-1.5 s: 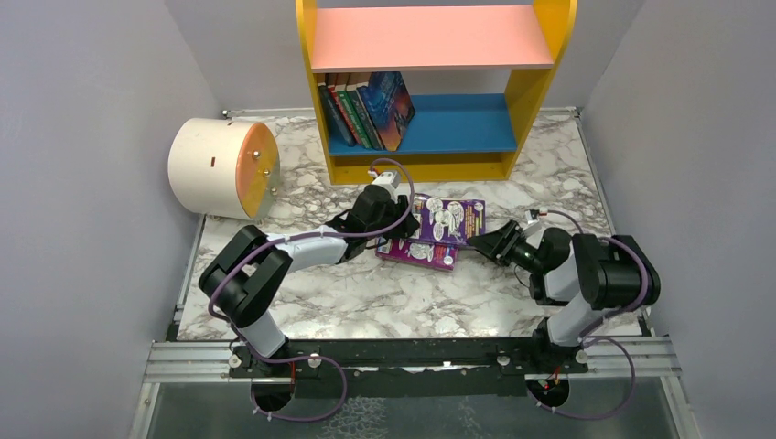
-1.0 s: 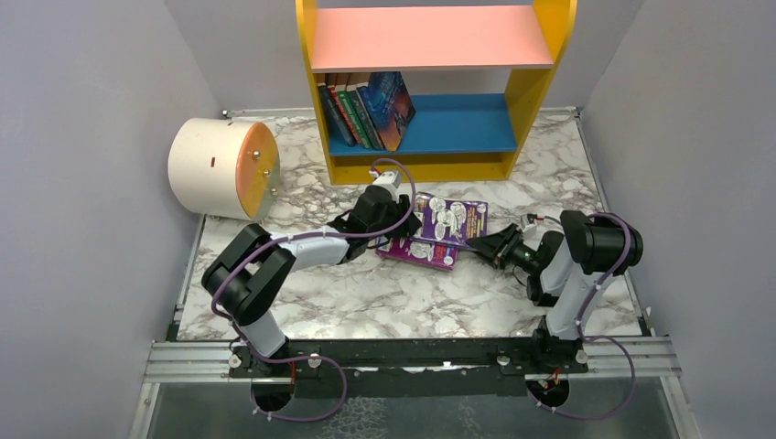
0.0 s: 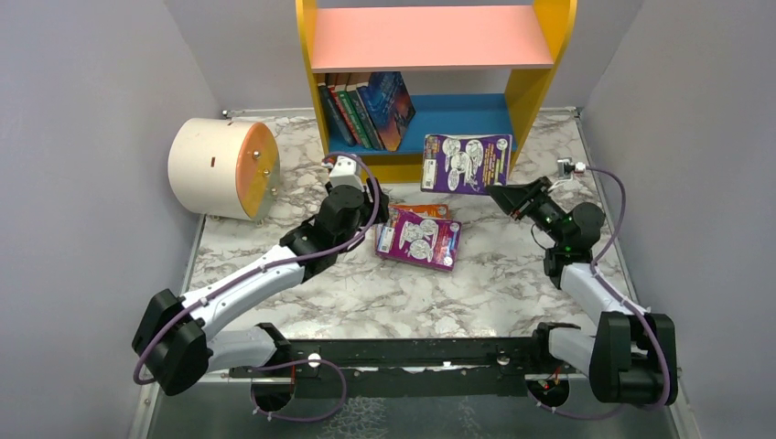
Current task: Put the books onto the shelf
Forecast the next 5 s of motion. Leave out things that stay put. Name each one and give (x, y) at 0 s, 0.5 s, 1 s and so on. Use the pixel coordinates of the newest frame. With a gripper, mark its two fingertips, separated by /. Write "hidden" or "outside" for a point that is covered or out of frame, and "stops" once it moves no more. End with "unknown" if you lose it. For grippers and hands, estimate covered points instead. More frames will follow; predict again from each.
dark purple book: (467, 164) (466, 146) (464, 127) (462, 115) (457, 123) (451, 133) (451, 137) stops
robot's left gripper: (365, 198)/(386, 197) (359, 201)/(380, 200) (357, 206)/(379, 204) (357, 207)/(378, 205) (357, 207)/(378, 206) (356, 211)/(377, 209) stops
robot's right gripper: (489, 185)/(491, 184) (486, 154)/(488, 154) (481, 134)/(483, 135) (482, 129)/(484, 130) (479, 137)/(481, 139) (470, 152)/(471, 154) (473, 155)/(474, 159) (472, 155)/(472, 159) (472, 148)/(473, 160) (472, 155)/(474, 171) (477, 161)/(481, 174)

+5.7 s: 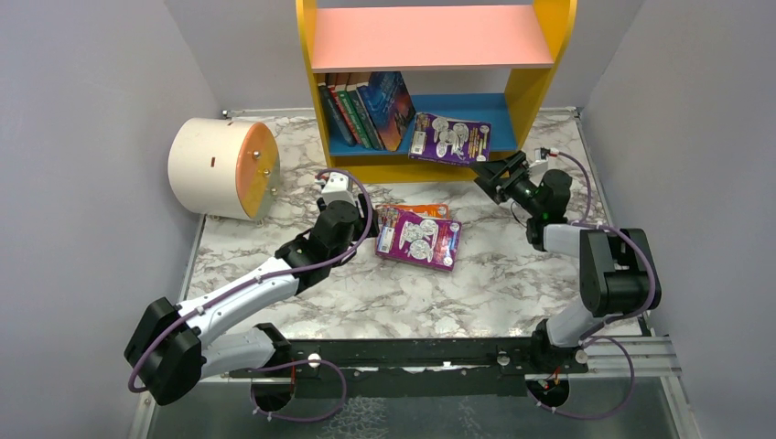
robot's left gripper: (354, 214)/(376, 212) (354, 214)/(376, 213) (353, 214)/(376, 213) (352, 213)/(375, 212) (350, 212)/(373, 210) (348, 210)/(372, 208) (344, 213)/(368, 211) (339, 215)/(363, 213) (335, 217)/(364, 214) (355, 223)/(387, 222) (372, 230)/(402, 230)
robot's right gripper: (470, 164)/(475, 178) (469, 151)/(473, 164) (462, 145)/(467, 158) (450, 140)/(455, 153) (441, 139)/(447, 153) (430, 141)/(437, 155) (416, 138)/(424, 152) (406, 136)/(415, 149) (403, 136)/(413, 149) (442, 182)/(463, 186) (449, 241)/(471, 247)

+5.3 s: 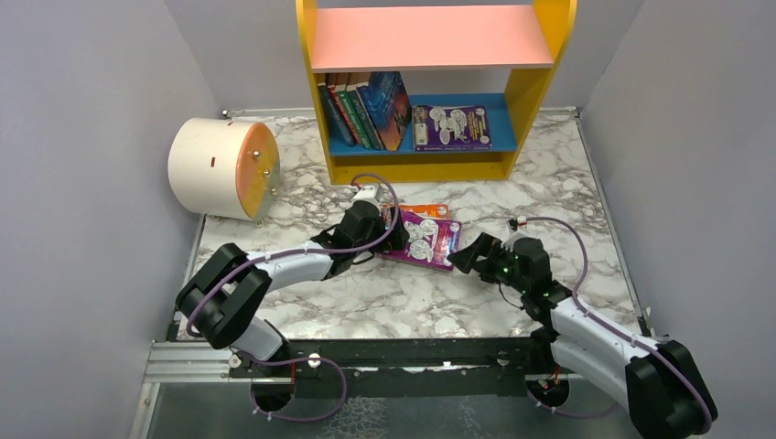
magenta book: (418, 240) (428, 242) (433, 238) (439, 234) (449, 238) (456, 225) (457, 188) (459, 150) (459, 126) (457, 121) (455, 116)
robot's left gripper: (378, 234)/(408, 234) (390, 233)/(419, 233) (397, 233)/(425, 232) (407, 232)/(435, 231) (412, 238)/(440, 238) (399, 220)/(430, 222) (358, 199)/(393, 197) stops
robot's right gripper: (449, 255)/(471, 263) (444, 257)/(462, 267) (443, 253)/(454, 264) (458, 235)/(463, 240) (458, 247)/(463, 251) (470, 240)/(473, 243) (468, 207)/(472, 209) (459, 153)/(463, 154) (468, 135)/(472, 137) (471, 130)/(473, 132) (465, 129)/(466, 131)

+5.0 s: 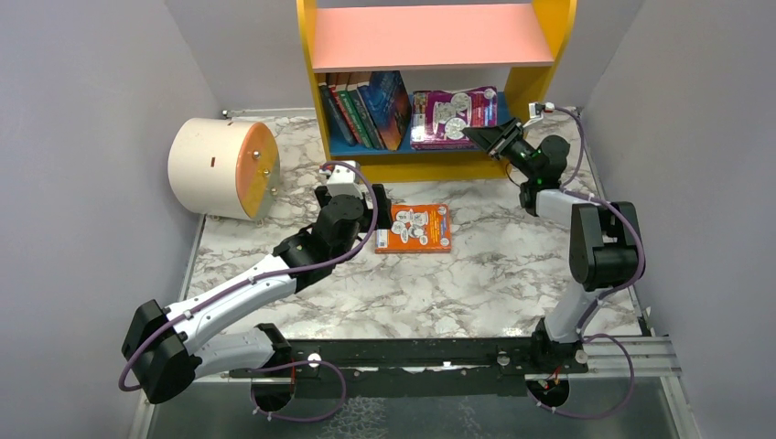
robot's left gripper: (352, 201)/(389, 201) (351, 203)/(388, 202) (347, 206)/(383, 206) stops
robot's right gripper: (465, 130)/(466, 131) (464, 141)/(465, 144) (455, 147)/(456, 150) (456, 139)/(457, 143) (455, 137)/(456, 141) (461, 135)/(461, 139) (466, 132)/(465, 140) (468, 126)/(466, 141) (467, 135)/(467, 152) (467, 153)/(469, 169) (465, 154)/(473, 168)

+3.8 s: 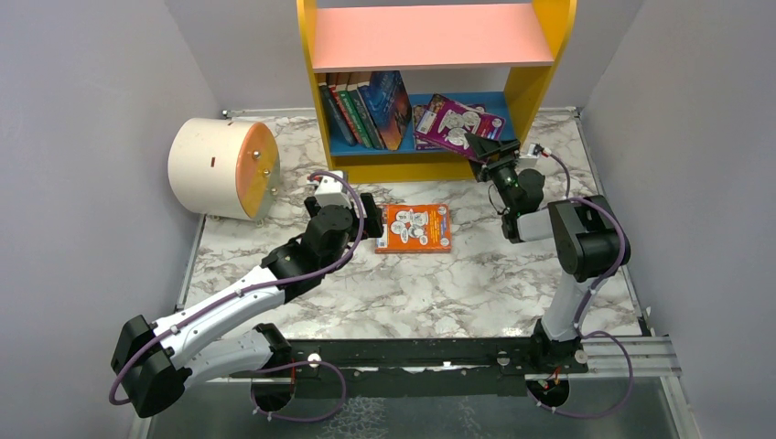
robot's right gripper: (468, 134)/(467, 150) (466, 144)/(467, 160) (466, 154)/(472, 167) (462, 162)/(473, 178) (461, 155)/(472, 171) (461, 149)/(473, 165) (464, 137)/(475, 153) (464, 131)/(475, 148) (464, 126)/(475, 143) (468, 138)/(482, 153) (484, 133)/(510, 144)

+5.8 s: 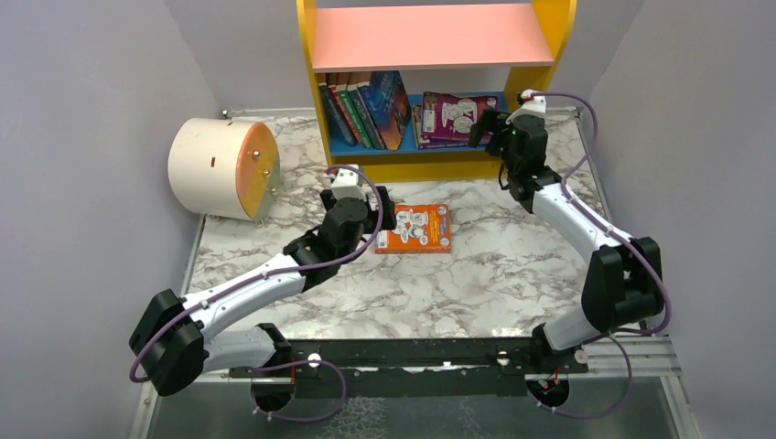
robot's right gripper: (474, 126)/(507, 133) (469, 124)/(502, 133) (470, 121)/(502, 132) (466, 115)/(498, 125) (460, 115)/(492, 123) (458, 113)/(489, 121) (459, 117)/(491, 126) (470, 119)/(501, 130) (471, 123)/(500, 135) (464, 124)/(492, 135) (463, 130)/(489, 140)

